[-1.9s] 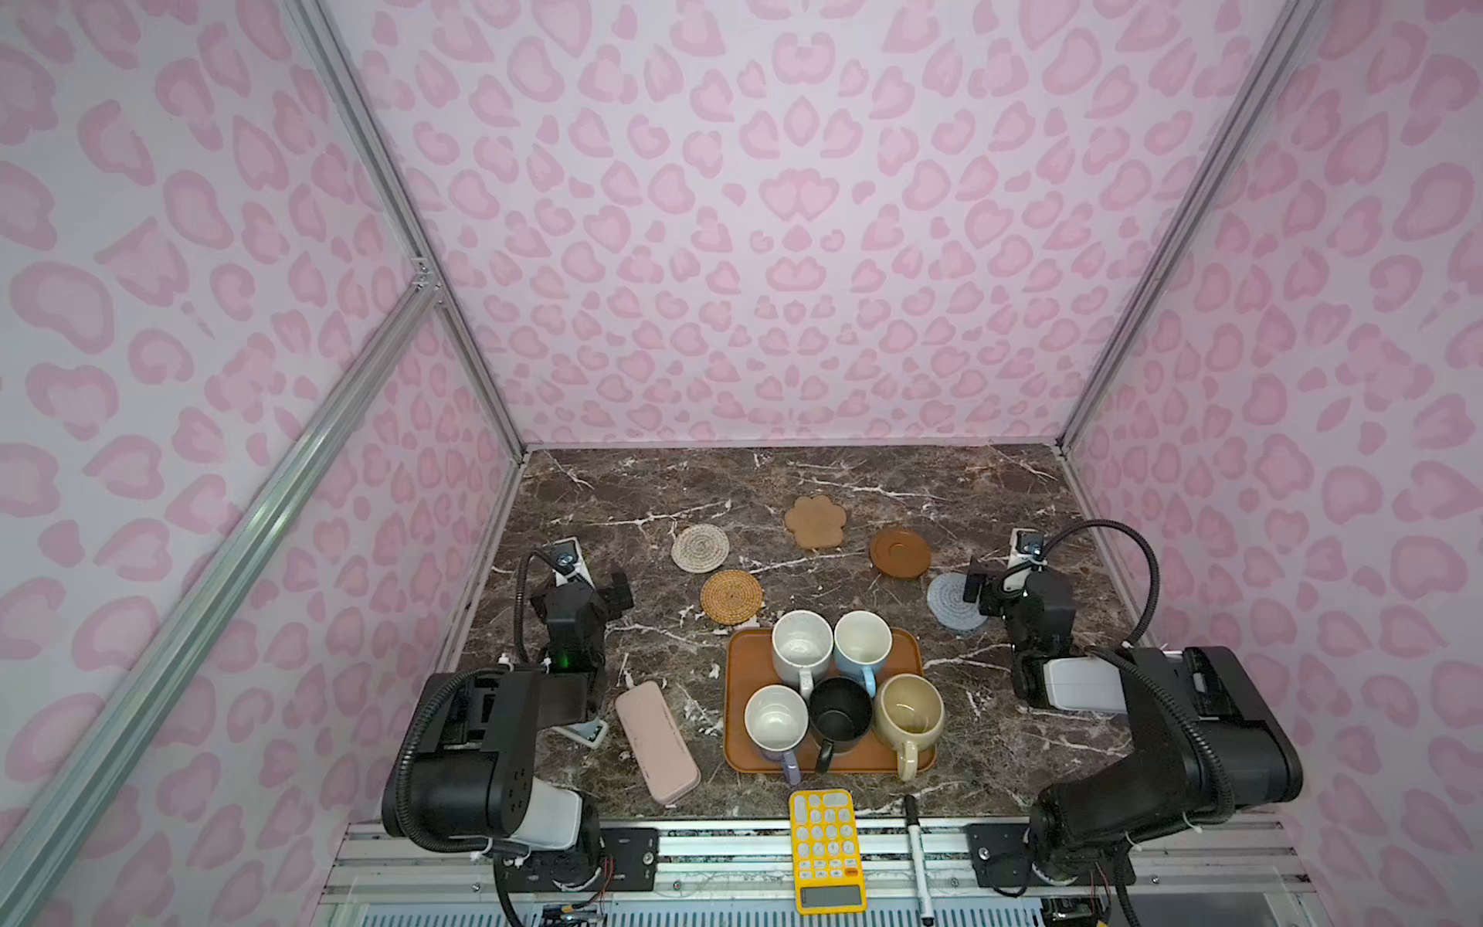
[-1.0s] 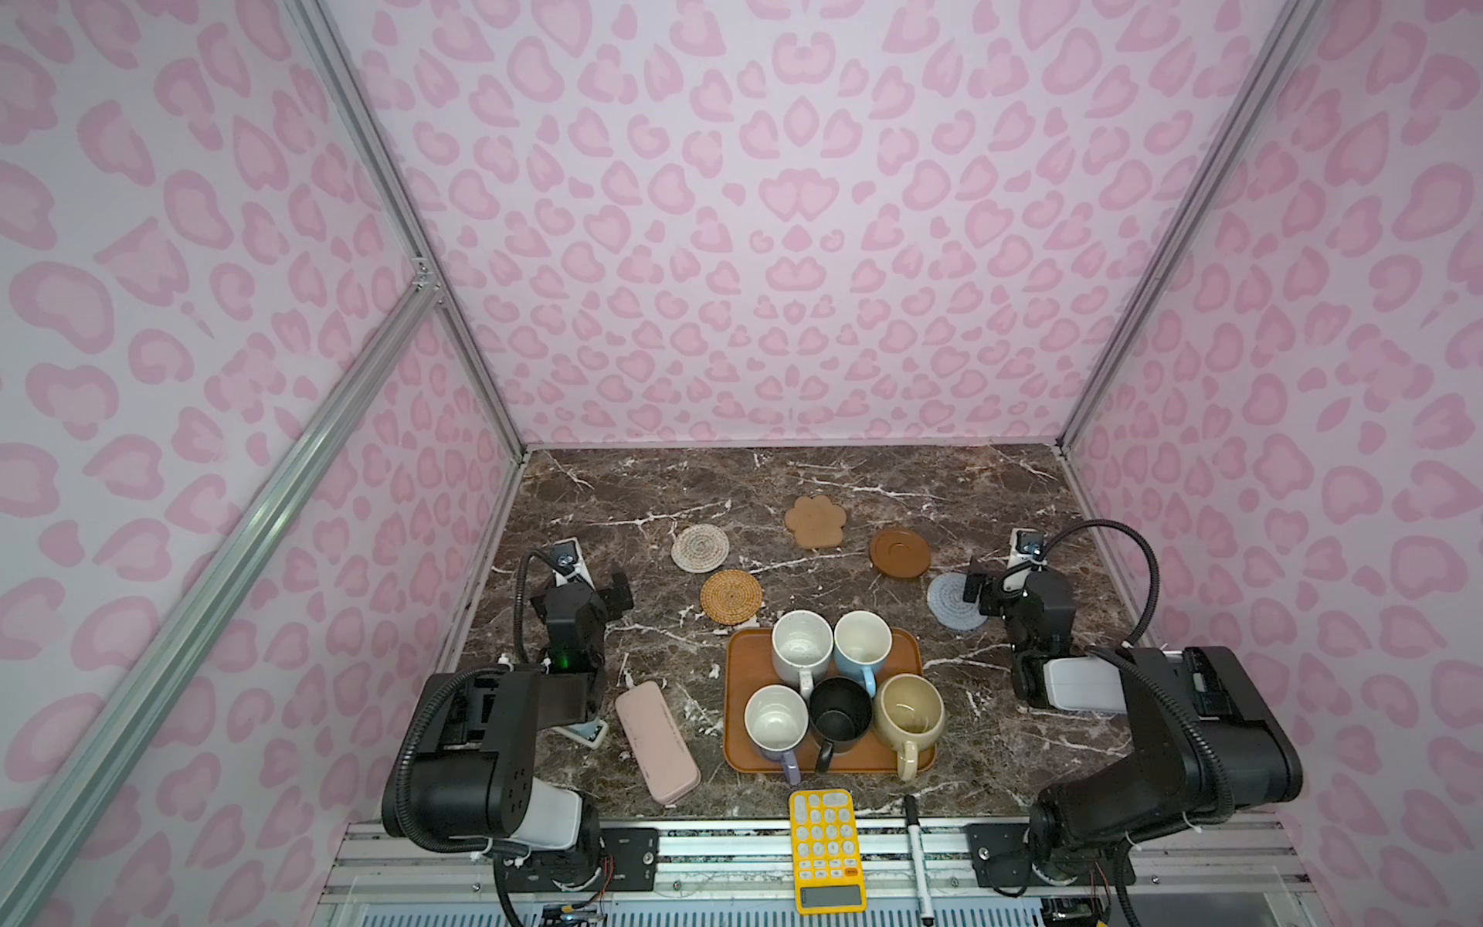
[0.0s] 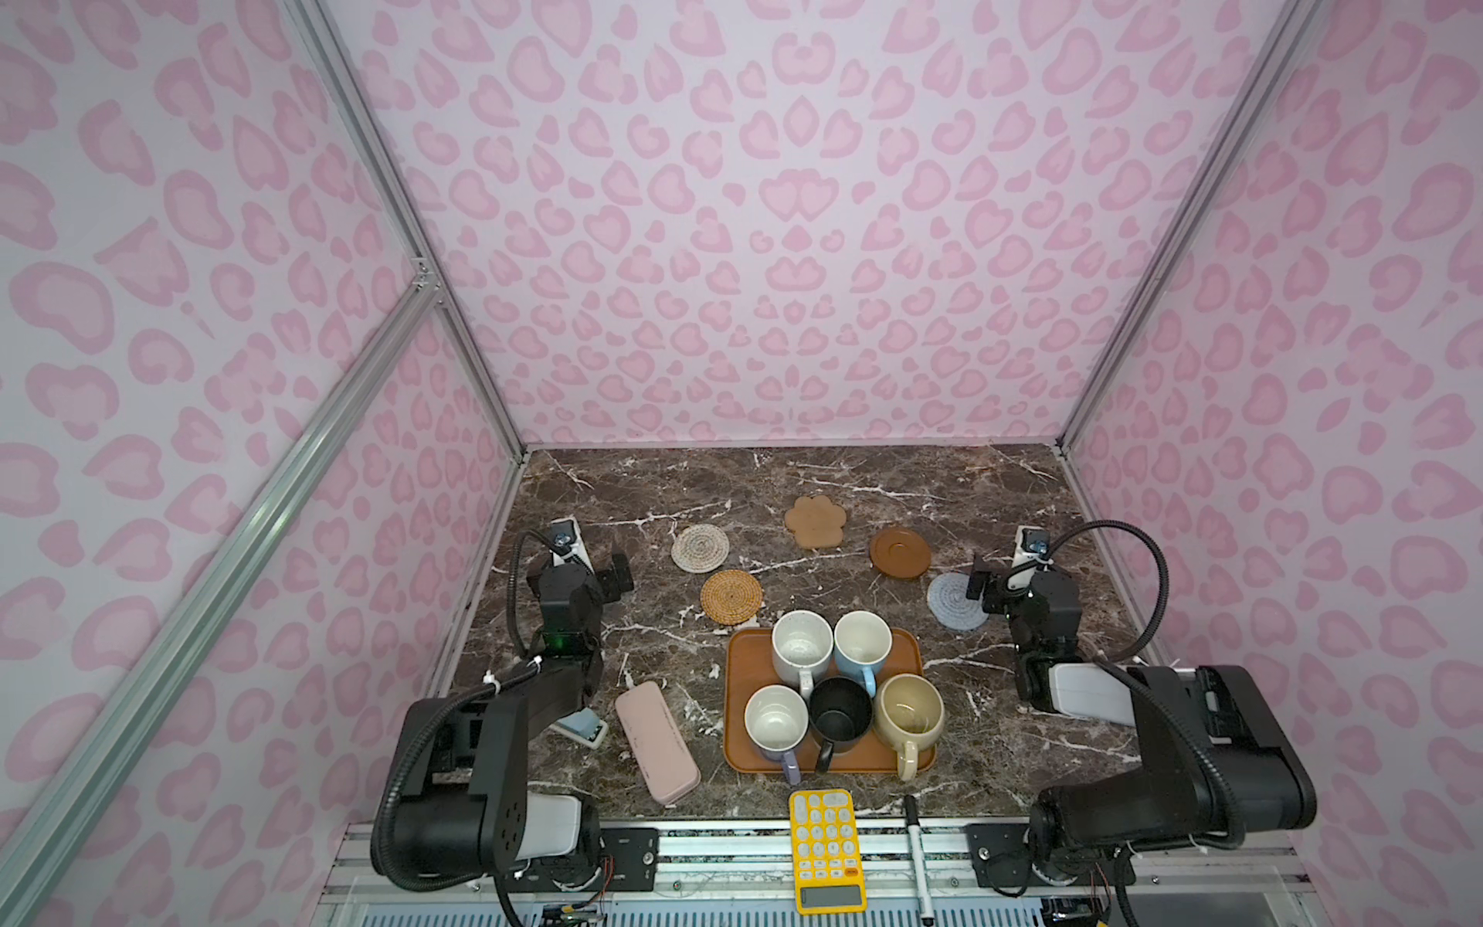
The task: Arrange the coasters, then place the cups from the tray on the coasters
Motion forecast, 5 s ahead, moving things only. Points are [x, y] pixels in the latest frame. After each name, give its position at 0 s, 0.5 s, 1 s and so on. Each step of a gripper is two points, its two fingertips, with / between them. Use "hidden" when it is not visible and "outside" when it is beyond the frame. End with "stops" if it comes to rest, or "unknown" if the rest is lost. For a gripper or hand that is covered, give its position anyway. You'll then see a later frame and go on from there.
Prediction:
robot's left gripper: [555, 555]/[615, 544] [547, 531]/[603, 509] [568, 539]/[617, 506] [626, 534]/[679, 512] [661, 546]/[700, 536] [668, 555]/[700, 548] [656, 563]/[686, 555] [654, 567]/[686, 557] [658, 558]/[693, 545] [648, 544]/[697, 519] [673, 611]/[719, 582]
robot's right gripper: [977, 556]/[1038, 561] [1001, 516]/[1056, 541] [877, 502]/[934, 500] [769, 520]/[820, 505] [749, 549]/[791, 537] [742, 569]/[783, 557] [742, 575]/[782, 563] [740, 570]/[780, 558] [744, 566]/[786, 554] [763, 546]/[815, 532] [805, 557]/[859, 545]

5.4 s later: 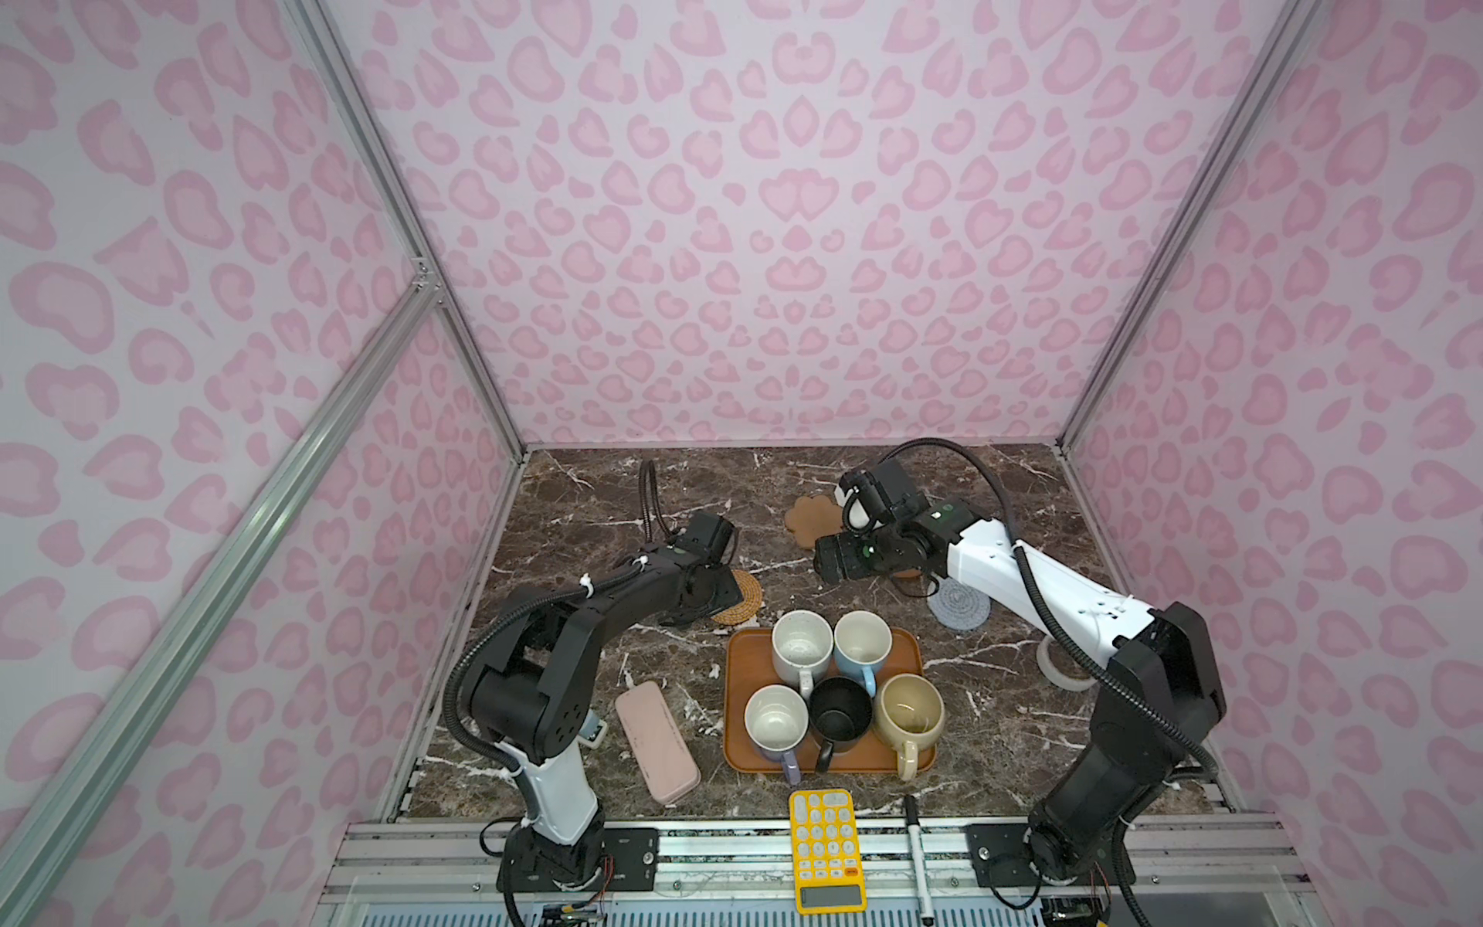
tan rattan coaster: [732, 596] [737, 596] [740, 583] [746, 565] stops
robot's left gripper: [695, 614]/[731, 597] [708, 607]/[742, 595] [713, 595]/[745, 587] [724, 569]/[755, 562] [726, 565]/[758, 558] [726, 562]/[764, 553] [724, 548]/[759, 540] [724, 557]/[757, 552] [721, 559]/[753, 555] [715, 559]/[746, 554] [710, 547]/[750, 538]

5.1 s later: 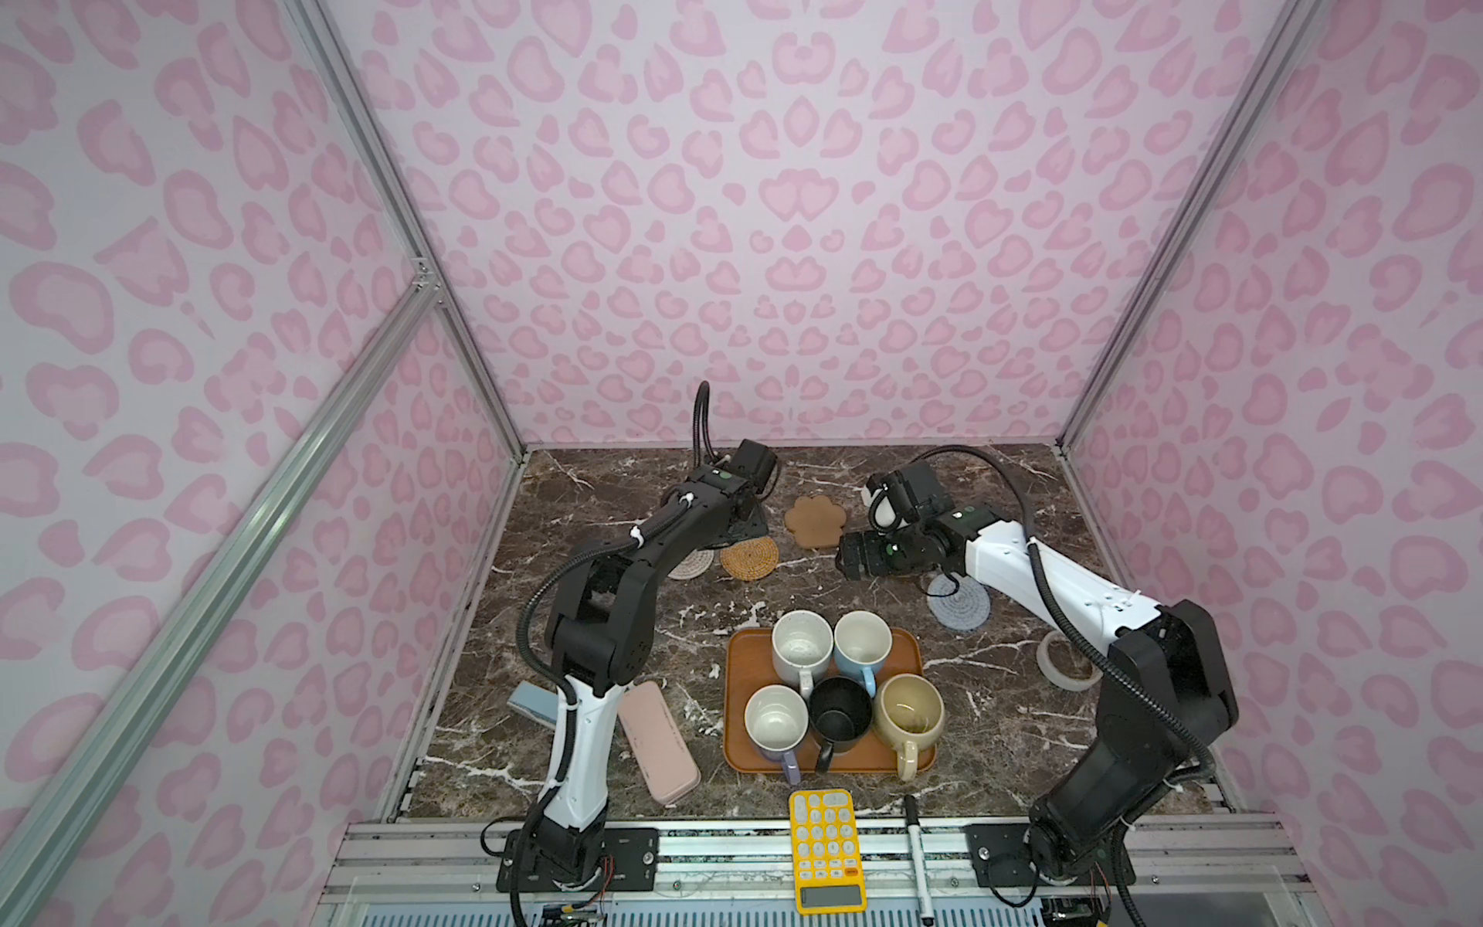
robot's left gripper: [708, 536]/[749, 526] [710, 522]/[762, 499] [725, 543]/[774, 517] [732, 560]/[779, 535] [733, 570]/[780, 544] [733, 571]/[781, 546] [734, 571]/[782, 546] [731, 575]/[779, 550] [728, 577]/[776, 552] [727, 570]/[775, 545] [736, 547]/[784, 520]
robot's right gripper: [838, 563]/[890, 557] [829, 543]/[881, 536] [807, 531]/[856, 522] [800, 540]/[847, 528] [793, 536]/[839, 524] [792, 537]/[834, 523] [795, 539]/[831, 528] [797, 557]/[835, 546] [793, 563]/[834, 552] [787, 543]/[833, 533] [822, 514]/[878, 510]

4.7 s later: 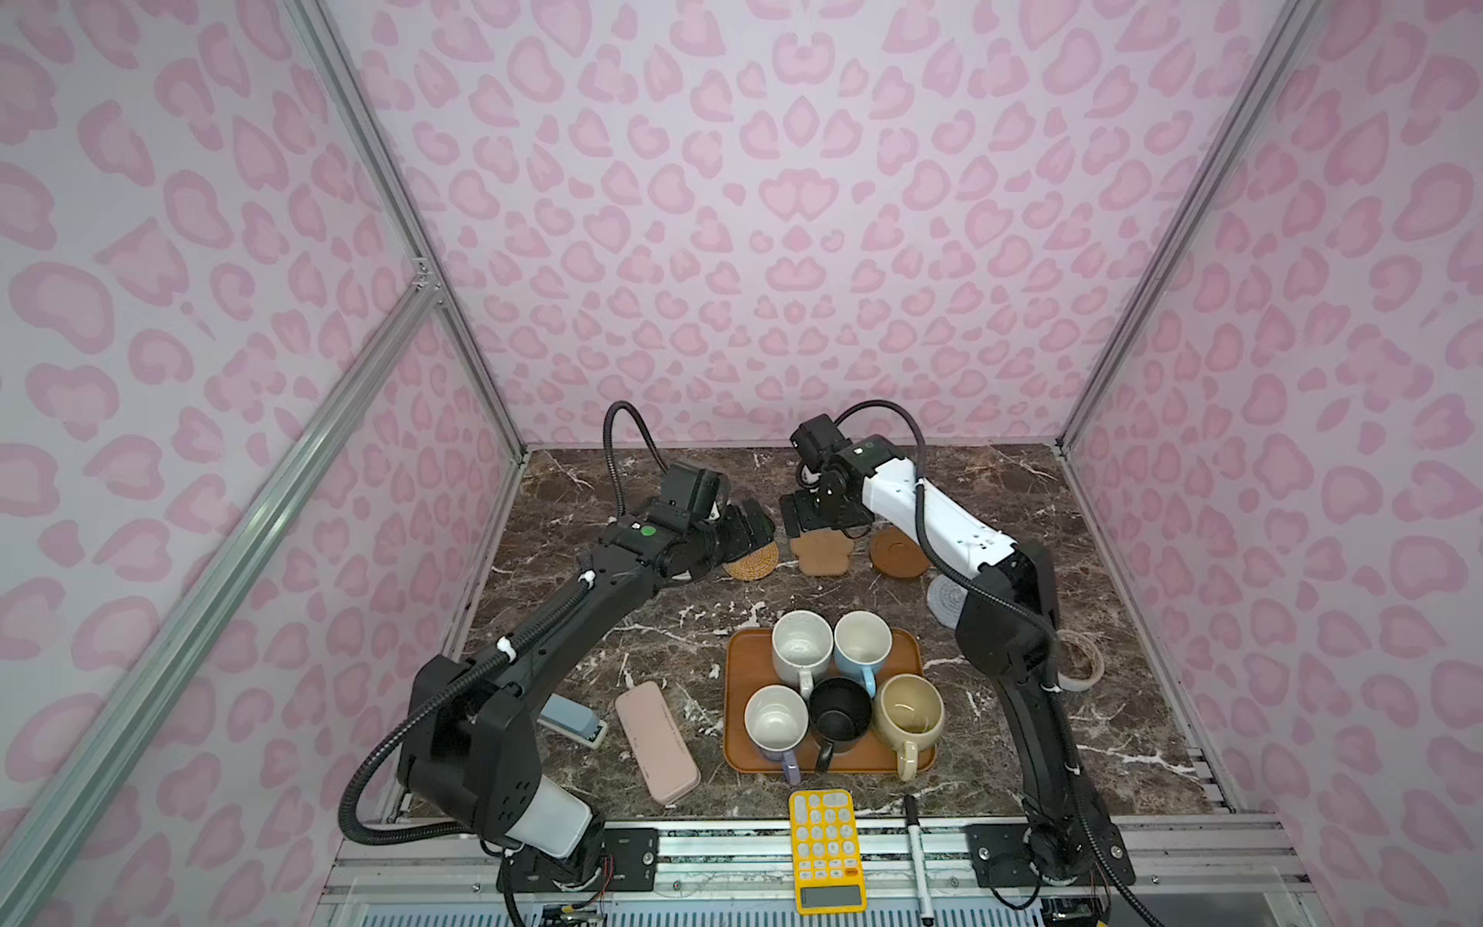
robot's left gripper: [726, 554]/[774, 527] [748, 553]/[797, 528] [788, 539]/[837, 515] [810, 534]/[858, 511] [817, 537]/[865, 514] [816, 540]/[864, 517] [814, 547]/[861, 523] [815, 530]/[863, 506] [832, 544]/[886, 526] [846, 571]/[904, 557] [853, 568]/[911, 555]
robot's right gripper: [790, 527]/[843, 518] [851, 527]/[907, 526] [911, 542]/[958, 552] [917, 543]/[951, 549] [908, 550]/[937, 553] [900, 553]/[925, 555] [895, 550]/[920, 551] [893, 518]/[944, 520] [923, 549]/[981, 555] [940, 588]/[990, 602] [947, 600]/[974, 608]

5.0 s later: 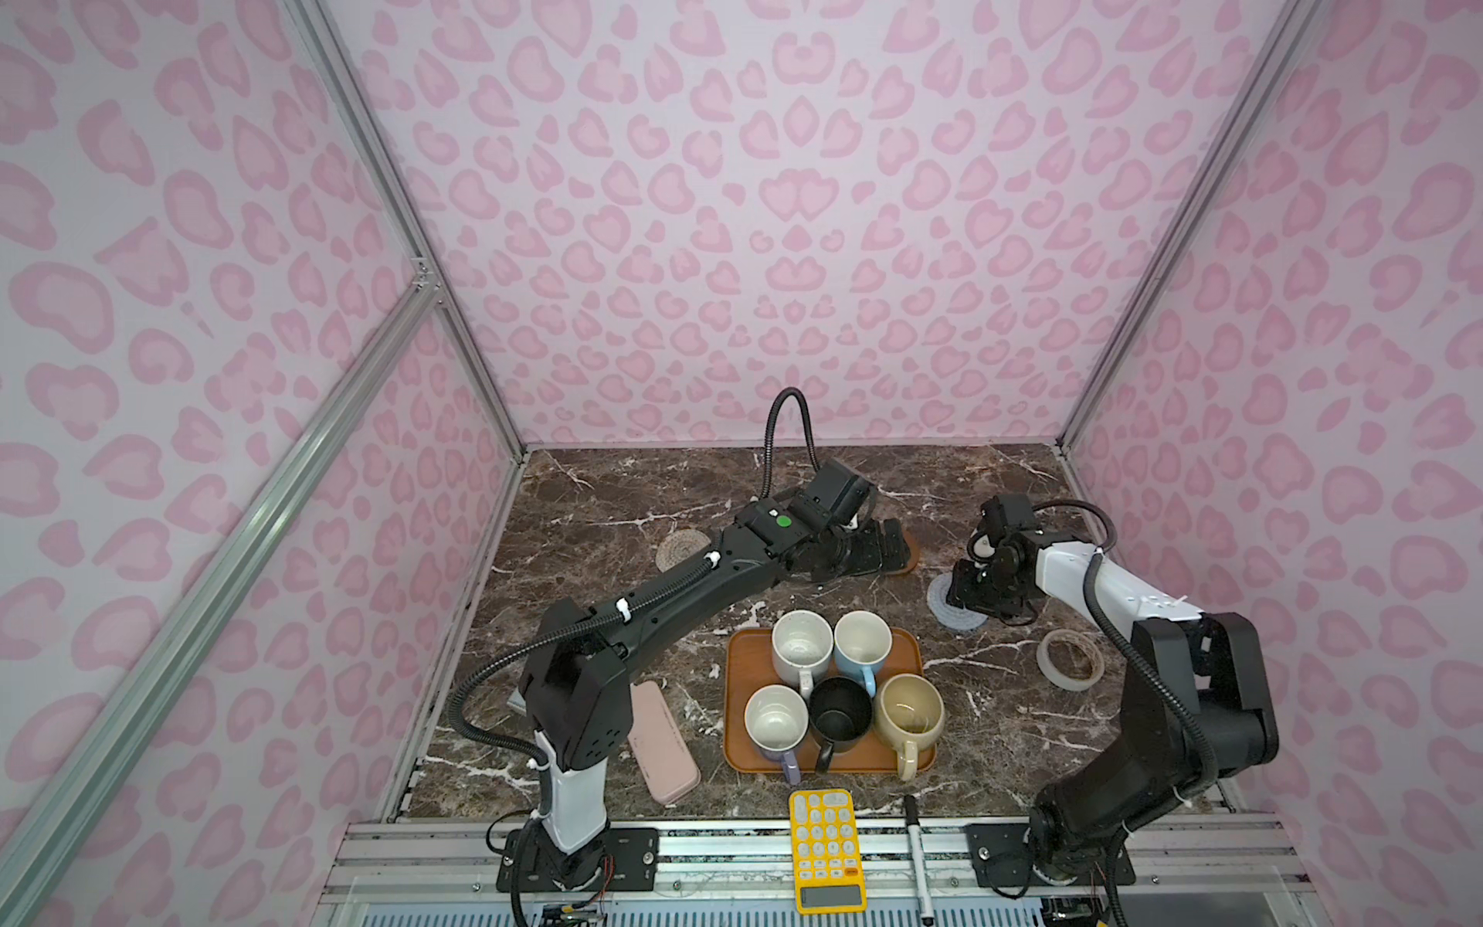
blue-grey woven coaster: [957, 600] [957, 597] [957, 589] [960, 569] stops
robot's left gripper: [853, 568]/[911, 555] [856, 569]/[913, 555] [853, 566]/[910, 550] [851, 565]/[907, 547] [851, 566]/[906, 548] [847, 554]/[903, 535] [788, 543]/[847, 521] [728, 562]/[788, 540] [759, 644]/[816, 626] [787, 660]/[822, 652] [789, 670]/[815, 665]
robot's right gripper: [947, 600]/[974, 608] [949, 596]/[967, 599] [949, 584]/[965, 587] [956, 562]/[972, 565] [948, 557]/[963, 560] [940, 528]/[976, 534] [928, 487]/[984, 493] [942, 500]/[987, 512] [887, 576]/[936, 569] [887, 589]/[935, 583] [889, 600]/[938, 594]

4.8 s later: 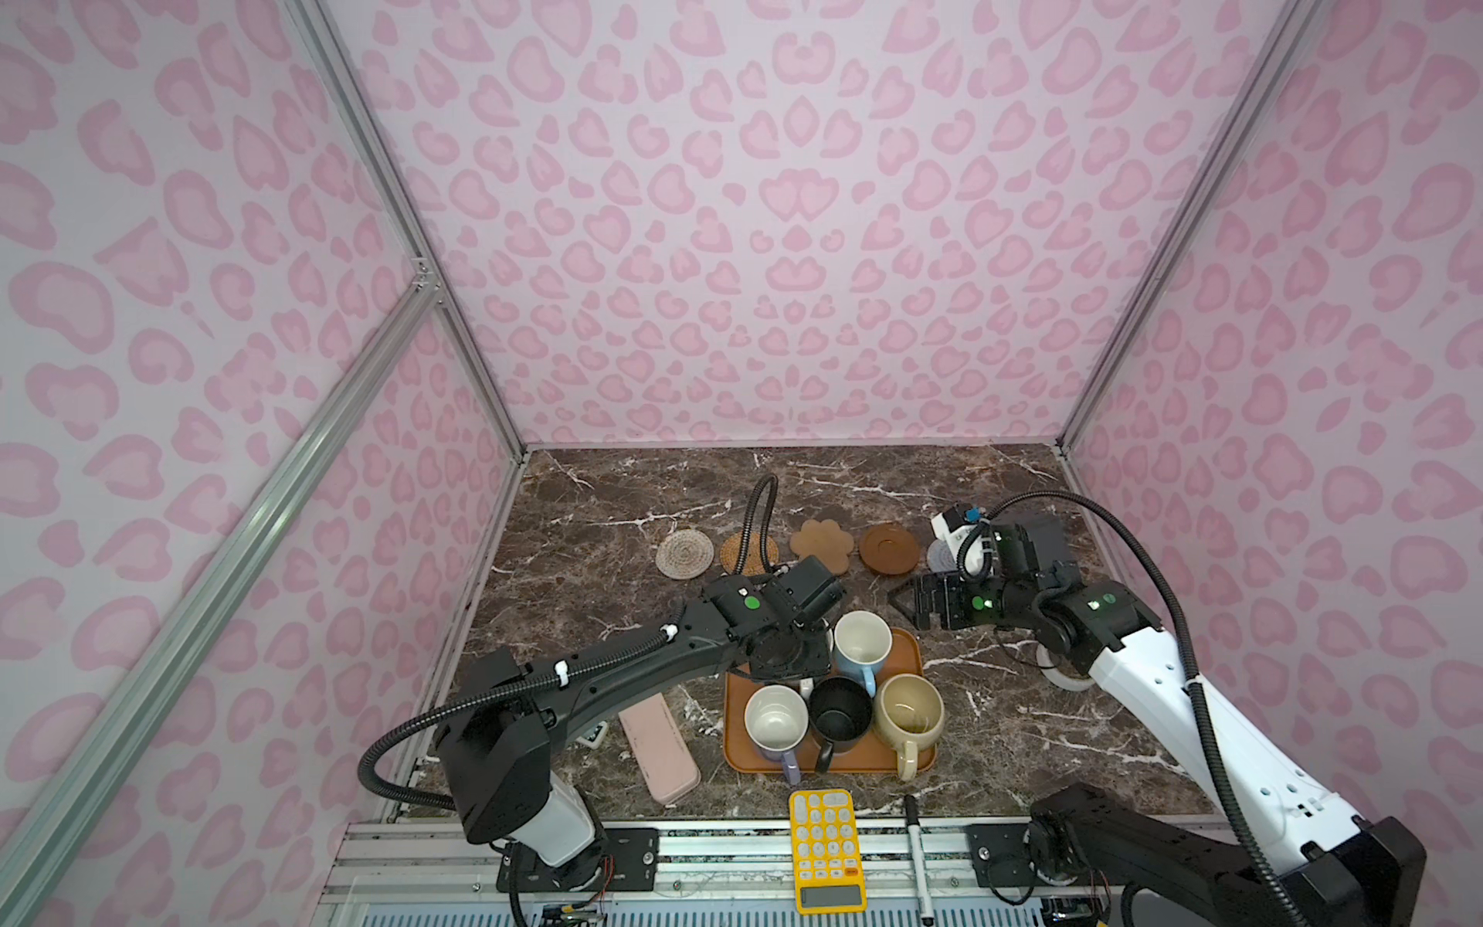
robot's left gripper: [793, 667]/[823, 661] [793, 668]/[813, 665] [795, 676]/[809, 674] [801, 681]/[815, 680] [799, 682]/[818, 681] [802, 687]/[818, 685] [803, 684]/[816, 683] [800, 669]/[812, 668] [783, 635]/[795, 632] [727, 597]/[739, 595] [683, 567]/[694, 565]
robot's right gripper: [888, 597]/[937, 590] [892, 603]/[940, 595] [892, 606]/[939, 599] [892, 607]/[939, 600] [892, 607]/[939, 601] [892, 606]/[939, 600] [888, 608]/[934, 601] [887, 616]/[932, 607] [851, 613]/[896, 593] [799, 600]/[846, 576] [769, 592]/[817, 571]

